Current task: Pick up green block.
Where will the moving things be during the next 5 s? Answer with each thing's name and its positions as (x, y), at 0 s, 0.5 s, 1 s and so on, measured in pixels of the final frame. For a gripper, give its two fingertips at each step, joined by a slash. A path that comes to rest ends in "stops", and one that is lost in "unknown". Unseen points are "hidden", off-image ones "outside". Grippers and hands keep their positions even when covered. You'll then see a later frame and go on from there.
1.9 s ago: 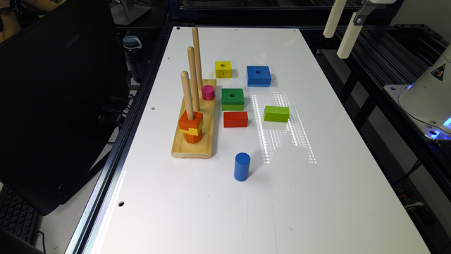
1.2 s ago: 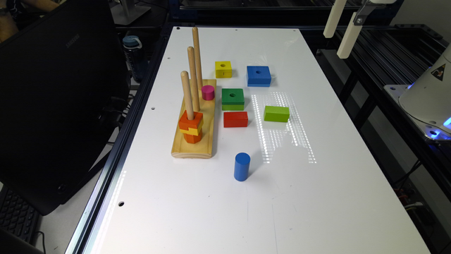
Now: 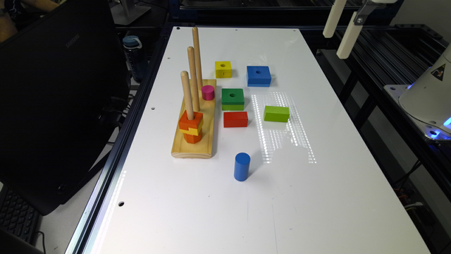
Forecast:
robot gripper: (342, 56)/(328, 36) (328, 54)/(316, 33) (318, 50)/(307, 30) (305, 46)/(296, 28) (292, 42)/(285, 25) (281, 39)/(275, 23) (277, 40)/(270, 23) (268, 38)/(263, 22) (263, 40)/(258, 24) (258, 43)/(254, 25) (257, 48)/(253, 29)

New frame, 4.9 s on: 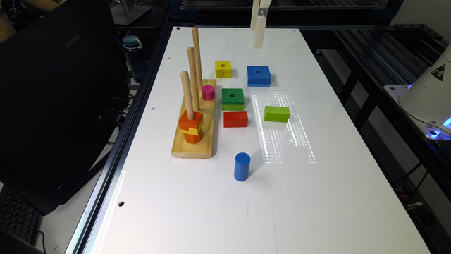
robot gripper: (258, 47)/(254, 28) (255, 52)/(251, 35) (254, 56)/(250, 38) (252, 60)/(248, 41) (251, 64)/(247, 45) (249, 70)/(246, 51) (247, 75)/(245, 56) (246, 78)/(244, 58) (244, 78)/(242, 58) (242, 83)/(241, 63) (241, 89)/(240, 68)

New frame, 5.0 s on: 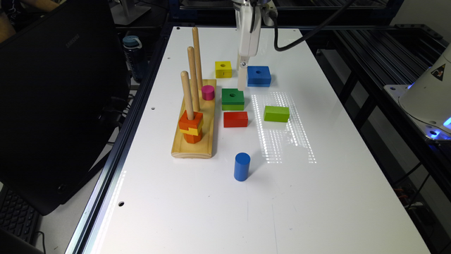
robot gripper: (241, 89)/(240, 68) (242, 94)/(240, 73) (239, 99)/(237, 78) (237, 100)/(237, 78) (235, 100)/(234, 78) (235, 104)/(234, 83) (233, 107)/(233, 86) (232, 110)/(232, 89) (232, 110)/(232, 90) stops

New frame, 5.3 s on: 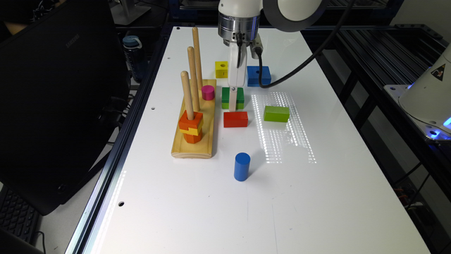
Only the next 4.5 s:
green square block with hole: (233, 98) (233, 98) (233, 98) (233, 98) (233, 90) (233, 80) (234, 68) (234, 62) (236, 52) (238, 44)
robot gripper: (232, 110)/(232, 95) (232, 110)/(232, 95) (232, 110)/(232, 95) (232, 110)/(232, 95) (232, 103)/(232, 88) (232, 92)/(232, 78) (233, 80)/(233, 66) (234, 75)/(234, 61) (235, 65)/(235, 51) (237, 56)/(237, 43)

